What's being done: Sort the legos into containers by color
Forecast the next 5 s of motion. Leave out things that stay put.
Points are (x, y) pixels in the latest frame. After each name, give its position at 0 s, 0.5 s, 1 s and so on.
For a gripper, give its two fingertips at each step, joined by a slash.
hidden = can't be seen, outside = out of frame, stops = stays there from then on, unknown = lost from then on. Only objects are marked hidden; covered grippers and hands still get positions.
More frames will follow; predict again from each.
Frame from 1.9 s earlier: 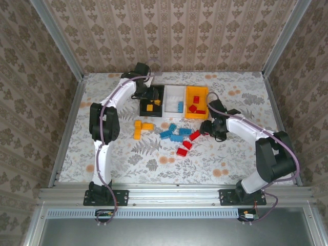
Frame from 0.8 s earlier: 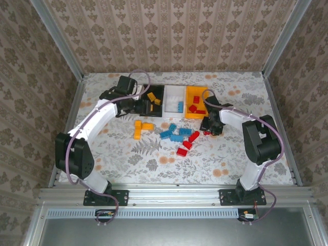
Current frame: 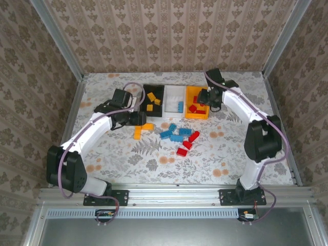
small red brick: (202, 103) (196, 98) (194, 102) (193, 105) stops
long orange brick: (137, 134) (137, 134) (137, 134) (137, 134) (137, 134) (137, 134) (136, 134) (135, 125) (133, 107) hidden (149, 98)
robot's left gripper: (133, 120)/(144, 120) (129, 131)/(141, 130) (129, 131)/(141, 130) (129, 132)/(142, 131) (129, 132)/(141, 132) (132, 135)/(142, 135) (132, 136)/(139, 136) (132, 130)/(137, 130) (133, 101)/(138, 101) (144, 95)/(149, 95) (145, 96)/(152, 96)
robot's right gripper: (201, 101)/(209, 103) (193, 95)/(200, 97) (192, 94)/(202, 96) (193, 92)/(204, 95) (200, 112)/(212, 115) (201, 123)/(212, 126) (200, 122)/(211, 126) (200, 124)/(211, 127) (201, 128)/(212, 131) (202, 136)/(213, 139) (199, 141)/(210, 144)

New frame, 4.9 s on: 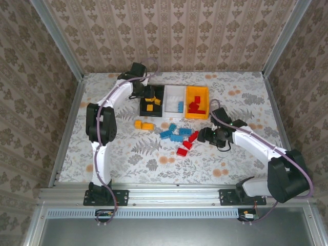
long orange brick: (149, 96) (150, 101) stops
long red brick: (194, 136) (194, 136) (193, 136) (193, 137) (196, 134) (200, 129) (205, 114) (202, 109) (198, 103) hidden (202, 105)
robot's left gripper: (145, 96)/(151, 96) (145, 96)/(153, 96) (134, 102)/(144, 102) (118, 117)/(128, 116) (118, 120)/(128, 118) (117, 120)/(128, 119) (119, 121)/(129, 120) (116, 125)/(126, 122) (116, 124)/(126, 121) (122, 123)/(132, 121) (129, 126)/(143, 125)
robot's right gripper: (200, 139)/(211, 143) (197, 141)/(209, 144) (191, 136)/(203, 138) (188, 134)/(198, 136) (190, 136)/(198, 137) (198, 135)/(202, 136) (203, 112)/(207, 113) (198, 98)/(201, 99) (194, 99)/(202, 100) (194, 104)/(205, 105) (199, 125)/(212, 127)

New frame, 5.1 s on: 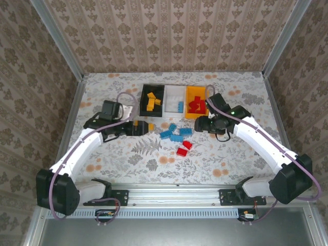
rounded red brick: (188, 145) (188, 145) (188, 145) hidden hidden hidden hidden hidden (197, 100) stops
robot's left gripper: (133, 129)/(147, 129) (140, 136)/(156, 137) (139, 138)/(156, 138) (139, 136)/(156, 137) (134, 133)/(150, 132) (130, 134)/(146, 132) (130, 134)/(146, 132) (131, 134)/(147, 132) (130, 129)/(144, 127) (133, 122)/(144, 121) (135, 124)/(142, 123)
robot's right gripper: (198, 127)/(211, 129) (187, 145)/(197, 143) (186, 148)/(193, 146) (188, 146)/(191, 145) (193, 121)/(197, 121) (198, 92)/(202, 93) (195, 102)/(199, 102) (194, 101)/(201, 102) (196, 105)/(204, 107) (200, 127)/(209, 128) (199, 126)/(208, 127)

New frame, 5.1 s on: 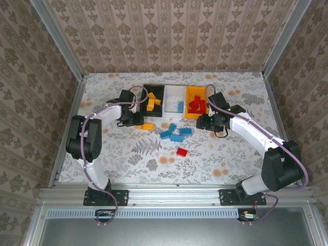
small orange brick: (138, 125) (134, 117) (139, 89) (150, 88) (157, 95) stops
robot's left gripper: (136, 124)/(141, 123) (131, 117)/(136, 116) (137, 79)/(142, 78) (147, 89)/(152, 88) (149, 91)/(156, 90) (145, 92)/(157, 91) (138, 97)/(154, 97) (129, 121)/(145, 121) (135, 130)/(152, 130) (137, 128)/(154, 129) (138, 124)/(154, 126)
robot's right gripper: (199, 125)/(208, 127) (198, 126)/(207, 128) (189, 131)/(198, 132) (189, 137)/(198, 138) (189, 137)/(198, 138) (188, 138)/(198, 139) (189, 137)/(199, 138) (192, 131)/(206, 132) stops

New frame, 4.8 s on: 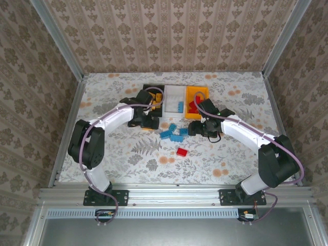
wide orange brick: (148, 127) (147, 127) (146, 127) (146, 127) hidden hidden hidden (151, 96) (151, 97) (151, 95) (151, 94)
robot's left gripper: (137, 124)/(154, 127) (139, 126)/(154, 128) (140, 127)/(154, 129) (141, 127)/(153, 129) (142, 127)/(152, 128) (141, 119)/(152, 121) (141, 94)/(151, 95) (142, 93)/(153, 95) (142, 94)/(156, 97) (136, 98)/(152, 100) (129, 133)/(146, 132)
robot's right gripper: (191, 132)/(205, 134) (191, 133)/(205, 134) (191, 134)/(205, 135) (191, 135)/(204, 136) (190, 135)/(204, 136) (189, 136)/(203, 137) (189, 136)/(203, 137) (189, 139)/(203, 139) (188, 138)/(202, 139) (185, 139)/(198, 139) (179, 148)/(193, 147)

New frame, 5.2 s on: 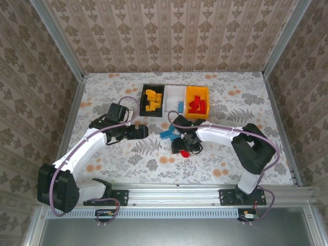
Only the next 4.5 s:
square red brick: (184, 153) (198, 165) (198, 165) (199, 165) (199, 165) (197, 161) (194, 144) (196, 116) (196, 100) (192, 102)
robot's left gripper: (129, 135)/(146, 133) (130, 134)/(147, 132) (131, 134)/(148, 133) (132, 135)/(149, 134) (132, 135)/(149, 134) (132, 135)/(149, 134) (132, 135)/(149, 134) (132, 138)/(148, 137) (139, 142)/(155, 142) (142, 139)/(158, 140)
robot's right gripper: (176, 151)/(190, 150) (176, 152)/(189, 150) (188, 156)/(203, 154) (192, 164)/(207, 163) (196, 165)/(204, 164) (193, 160)/(198, 159) (190, 134)/(195, 134) (194, 102)/(200, 102) (192, 95)/(200, 96) (189, 112)/(201, 112)

